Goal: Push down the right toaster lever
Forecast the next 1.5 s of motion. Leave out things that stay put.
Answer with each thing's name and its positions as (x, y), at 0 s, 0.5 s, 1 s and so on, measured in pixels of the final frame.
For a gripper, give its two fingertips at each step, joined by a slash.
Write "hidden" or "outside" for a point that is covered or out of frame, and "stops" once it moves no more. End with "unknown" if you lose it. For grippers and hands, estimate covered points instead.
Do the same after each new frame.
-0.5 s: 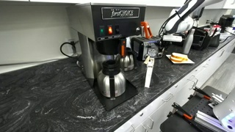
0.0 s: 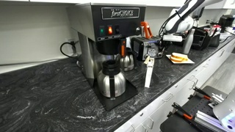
gripper: (162, 50)/(161, 50) (163, 52)/(158, 52) (158, 59)/(149, 59) (159, 58)/(150, 58)

